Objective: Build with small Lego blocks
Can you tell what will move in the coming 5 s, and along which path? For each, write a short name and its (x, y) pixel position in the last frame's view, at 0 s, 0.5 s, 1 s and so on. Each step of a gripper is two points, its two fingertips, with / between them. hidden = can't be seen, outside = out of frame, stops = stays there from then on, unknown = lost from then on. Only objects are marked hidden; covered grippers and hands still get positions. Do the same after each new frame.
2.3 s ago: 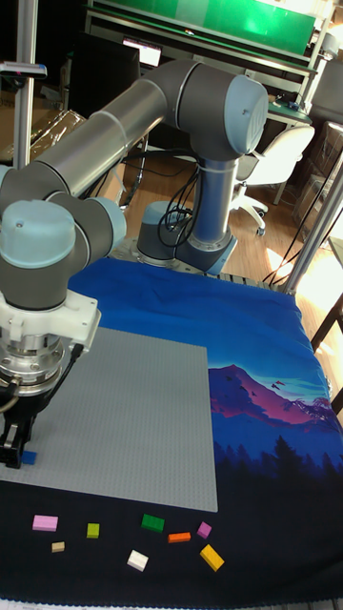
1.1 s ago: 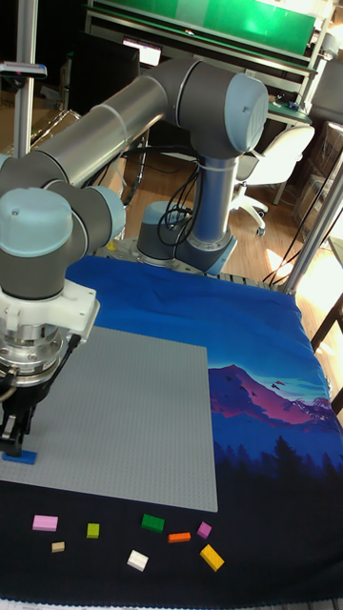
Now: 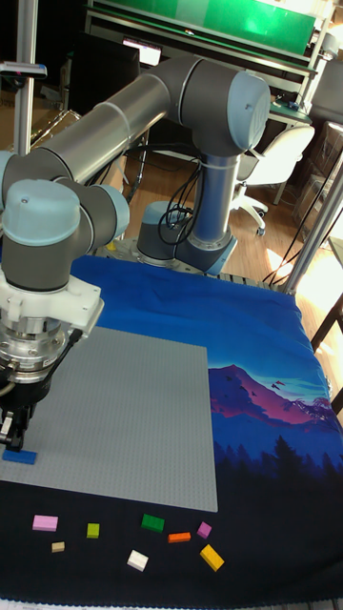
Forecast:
robot gripper: (14, 451)/(16, 448) (14, 452)/(16, 449) (15, 453)/(17, 450) (15, 454)/(17, 451) (16, 456)/(17, 452) (15, 456)/(17, 453) (14, 456)/(16, 451) (9, 458)/(16, 441) (4, 460)/(16, 432) (4, 467)/(18, 432) (9, 481)/(23, 446)

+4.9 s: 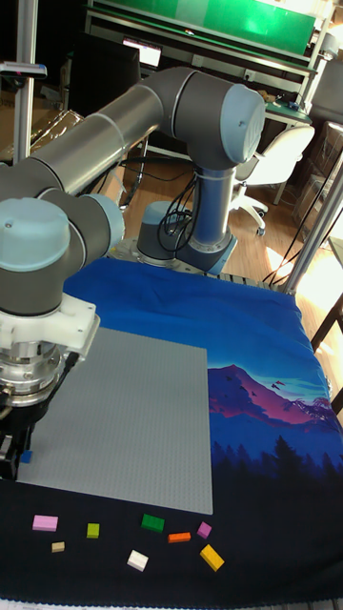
light pink Lego brick: (46, 523) (46, 523) (46, 523) (46, 523) (46, 523) (46, 523) (46, 523) (46, 523) (47, 519) (47, 516) (45, 515)
tan Lego brick: (58, 547) (58, 547) (58, 547) (58, 547) (58, 547) (58, 547) (58, 547) (58, 547) (58, 546) (58, 543) (59, 540)
robot gripper: (9, 479)/(23, 444) (11, 493)/(24, 456) (13, 503)/(26, 466) (15, 511)/(28, 473) (20, 518)/(32, 480) (28, 524)/(39, 486) (34, 530)/(45, 492) (39, 535)/(49, 498) (41, 529)/(47, 505) (41, 525)/(45, 510) (40, 524)/(44, 509)

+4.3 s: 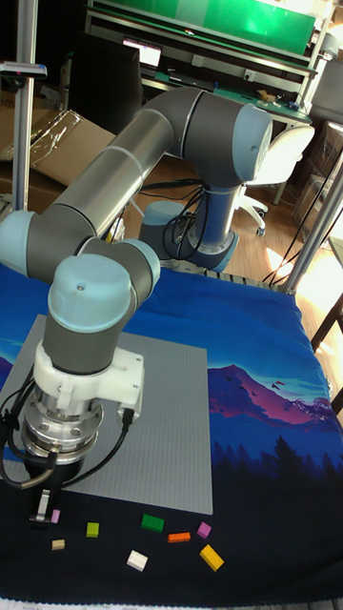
light pink Lego brick: (48, 516) (46, 516) (44, 515) (42, 515) (43, 514) (43, 514) (43, 514) (43, 514) (43, 513) (43, 507) (43, 501)
tan Lego brick: (58, 545) (59, 541) (60, 537) (61, 534) stops
robot gripper: (42, 525)/(46, 510) (41, 524)/(44, 509) (40, 524)/(43, 509) (39, 523)/(42, 508) (40, 522)/(43, 508) (41, 521)/(44, 508) (41, 521)/(45, 508) (42, 521)/(45, 508) (42, 521)/(45, 508) (40, 514)/(44, 501) (39, 508)/(45, 495)

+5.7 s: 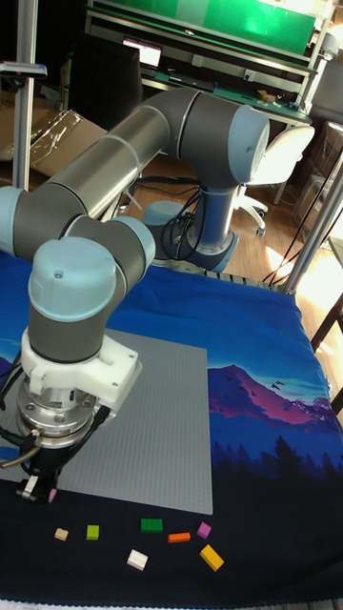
light pink Lego brick: (44, 493) (43, 490) (43, 487) (42, 484) (42, 484) (42, 483) (45, 476) (48, 470) (48, 467) (46, 460) (46, 459)
robot gripper: (38, 500)/(45, 487) (38, 497)/(45, 484) (38, 494)/(45, 481) (38, 490)/(44, 478) (39, 490)/(45, 478) (41, 490)/(45, 478) (43, 483)/(47, 470) (46, 477)/(49, 464) (46, 474)/(50, 461) (44, 466)/(48, 454) (44, 465)/(48, 453)

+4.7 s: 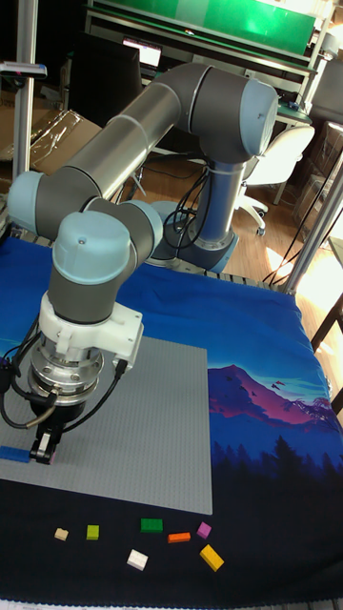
light pink Lego brick: (45, 457) (47, 460) (48, 463) (50, 464) stops
robot gripper: (43, 463)/(47, 451) (45, 466)/(49, 454) (47, 469)/(51, 457) (48, 470)/(52, 458) stops

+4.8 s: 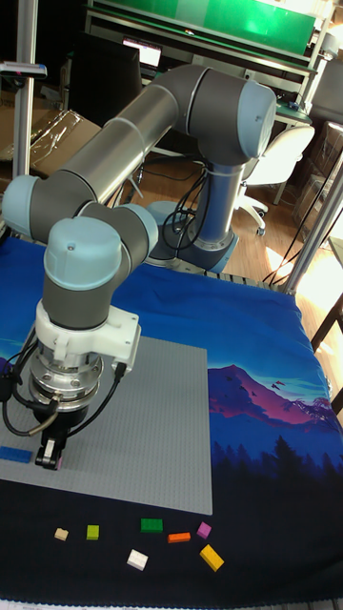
light pink Lego brick: (52, 463) (52, 463) (52, 463) (51, 463) (47, 460) (47, 460) (46, 461) (43, 461) (39, 460) (38, 461) (36, 461)
blue Lego brick: (15, 455) (15, 455) (15, 455) (15, 455) (7, 452) stops
robot gripper: (50, 469)/(53, 457) (50, 469)/(53, 457) (49, 469)/(53, 457) (49, 469)/(53, 457) (46, 467)/(49, 455) (45, 467)/(48, 455) (44, 468)/(47, 455) (41, 468)/(45, 455) (37, 467)/(41, 455) (35, 468)/(40, 455) (32, 468)/(38, 455)

